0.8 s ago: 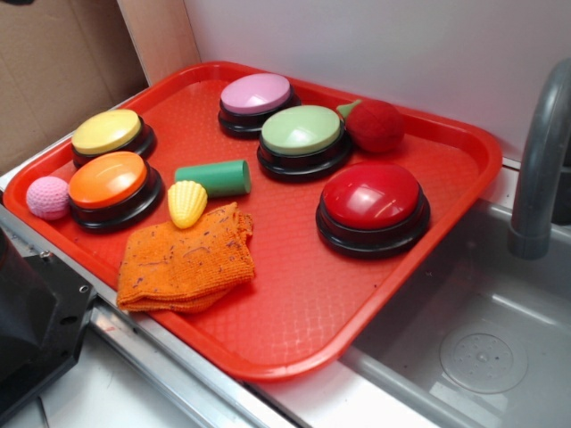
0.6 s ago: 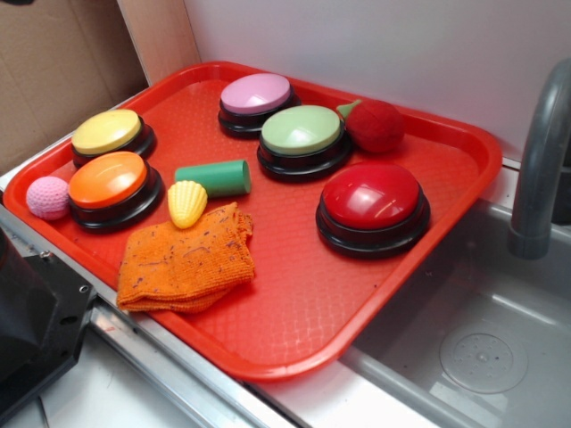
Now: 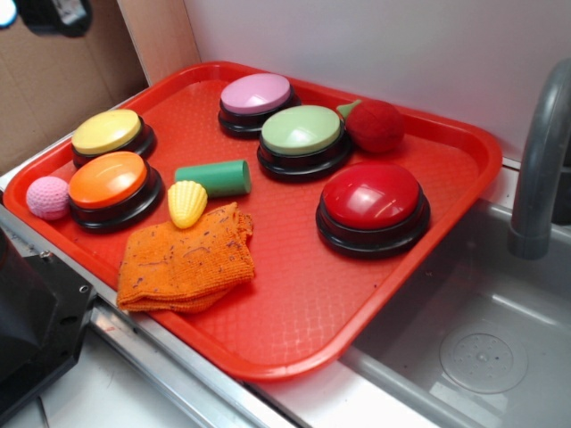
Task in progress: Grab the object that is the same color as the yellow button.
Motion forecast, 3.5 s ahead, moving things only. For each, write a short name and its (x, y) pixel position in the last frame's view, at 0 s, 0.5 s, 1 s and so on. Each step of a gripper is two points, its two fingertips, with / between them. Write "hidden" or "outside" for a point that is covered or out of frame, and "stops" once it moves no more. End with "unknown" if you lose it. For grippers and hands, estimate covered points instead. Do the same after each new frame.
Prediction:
yellow toy seashell: (186, 203) (186, 203) (186, 203) (186, 203) (186, 203) (178, 192) (156, 144) (130, 73)
robot's right gripper: (18, 29)/(78, 33) (78, 110)/(156, 96) (124, 168)/(197, 149) (151, 203)/(221, 185) (161, 219)/(227, 200) (174, 218)/(223, 204) (153, 159)/(202, 154) (132, 70)/(180, 76)

